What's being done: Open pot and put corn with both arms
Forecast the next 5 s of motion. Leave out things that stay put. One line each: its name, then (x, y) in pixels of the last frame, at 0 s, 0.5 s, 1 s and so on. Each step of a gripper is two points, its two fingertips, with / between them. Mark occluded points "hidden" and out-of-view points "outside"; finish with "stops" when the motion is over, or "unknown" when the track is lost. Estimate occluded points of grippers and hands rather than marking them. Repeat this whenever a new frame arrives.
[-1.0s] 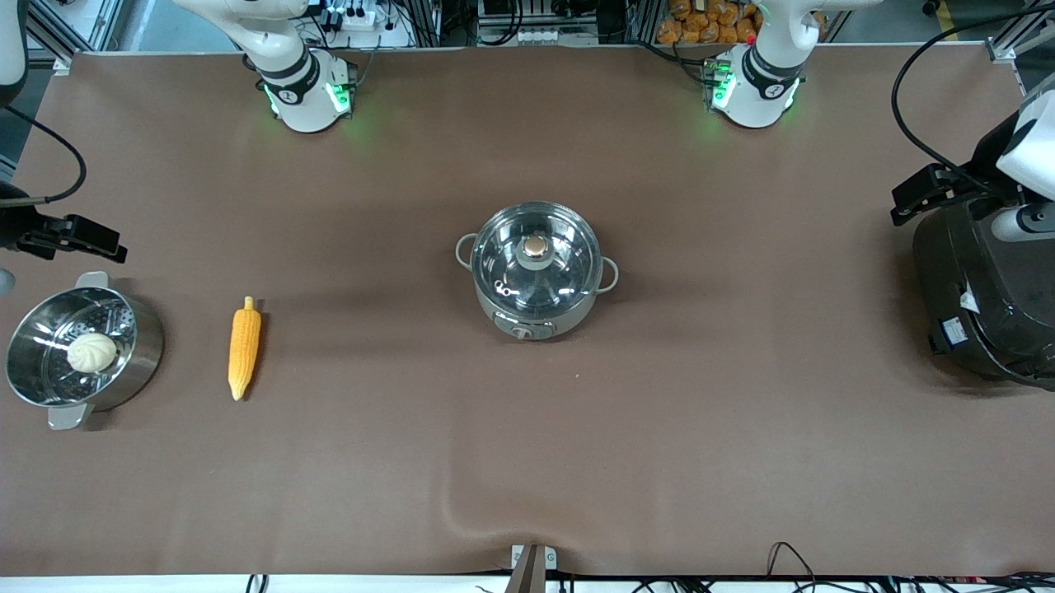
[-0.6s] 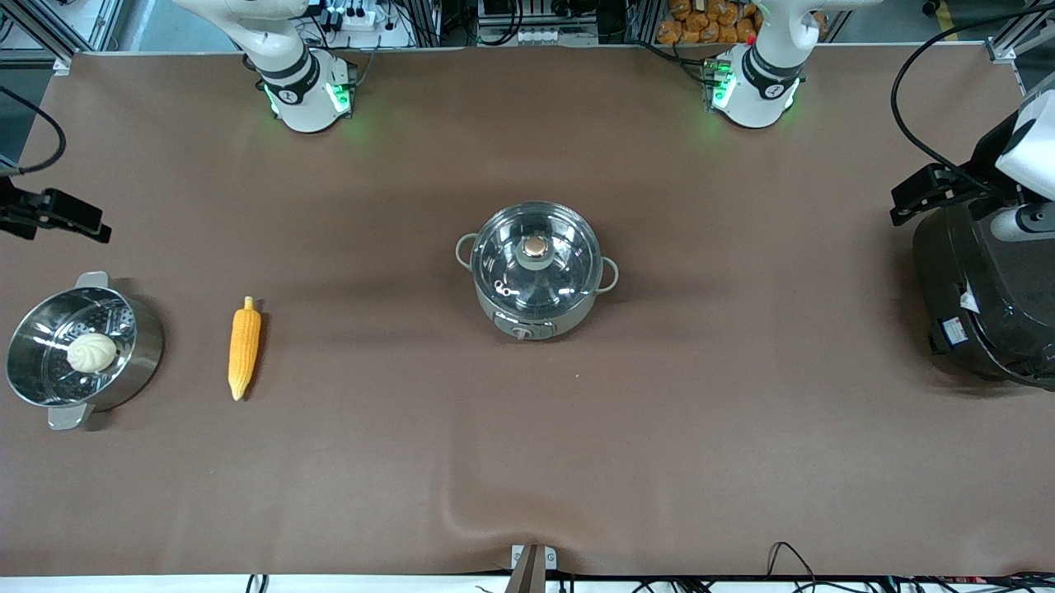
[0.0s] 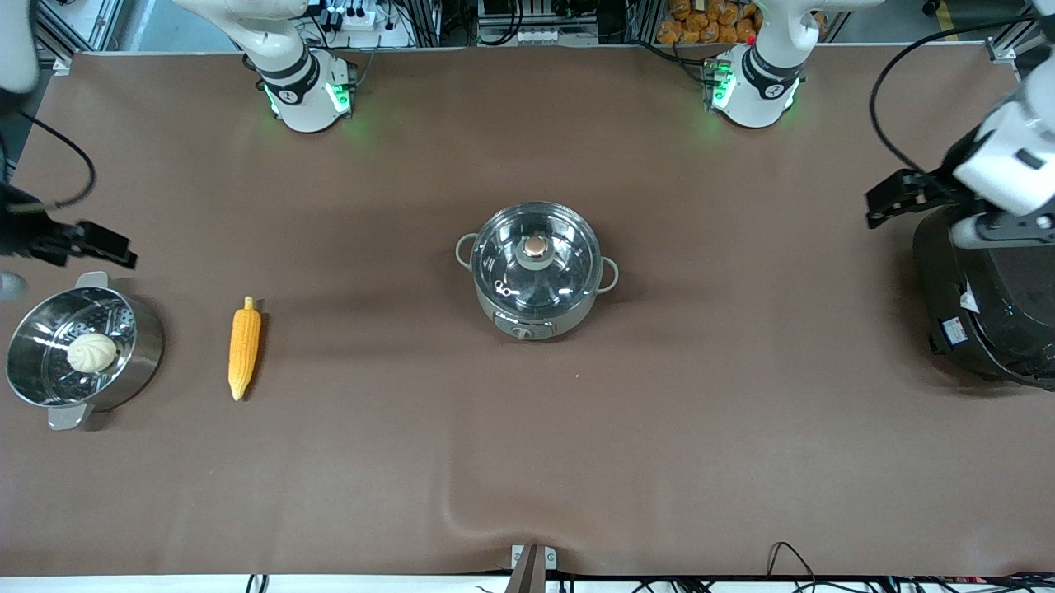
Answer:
yellow corn cob: (244, 348) (244, 348) (244, 348) (244, 348) (236, 347) (211, 346) (241, 344) (275, 325) (360, 278) (489, 210) (536, 217)
glass pot lid: (536, 259) (536, 259) (536, 259) (536, 259) (536, 259) (536, 259) (536, 259) (559, 270) (668, 289) (777, 308) (797, 336)
robot's left gripper: (869, 224)/(940, 221) (718, 240)/(781, 236) (583, 242)/(638, 233) (521, 251)/(570, 240) (508, 253)/(555, 243) (514, 254)/(553, 245) (523, 252)/(547, 247) (536, 259)/(562, 253) (655, 282)/(685, 276) (773, 305)/(804, 302) (789, 336)/(817, 334)
robot's right gripper: (71, 260)/(134, 262) (162, 309)/(212, 312) (221, 325)/(264, 323) (216, 341)/(256, 341) (234, 343)/(254, 343) (199, 341)/(216, 338) (238, 339)/(255, 335) (271, 323)/(287, 318) (360, 273)/(377, 270) (484, 203)/(502, 203) (533, 211)/(549, 213)

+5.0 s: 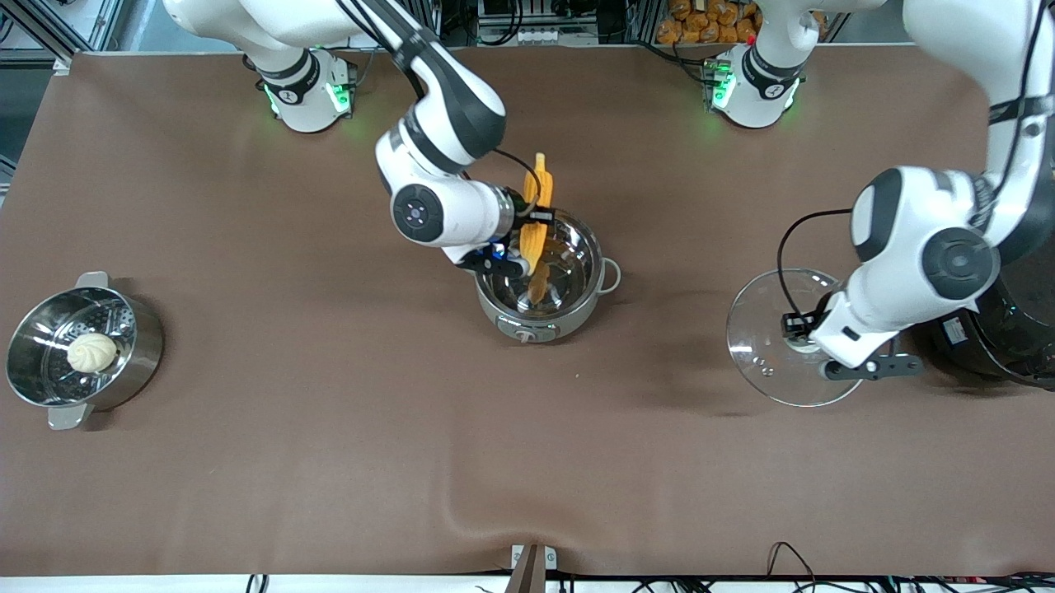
yellow corn cob: (536, 214) (543, 252) (546, 267) stops
glass pot lid: (798, 338) (787, 322) (776, 313) (764, 307) stops
robot's left gripper: (791, 335)/(819, 333) (782, 324)/(807, 321) (769, 303)/(793, 301) (759, 299)/(786, 297) (774, 316)/(822, 312) (846, 293)/(909, 285) (858, 252)/(924, 246) (868, 236)/(936, 231) (870, 232)/(938, 227) (874, 230)/(943, 225) (879, 232)/(948, 226)
robot's right gripper: (531, 208)/(547, 210) (524, 233)/(557, 238) (426, 265)/(473, 274) (227, 322)/(279, 326) (83, 271)/(151, 264) (24, 204)/(102, 197) (13, 221)/(85, 218) stops

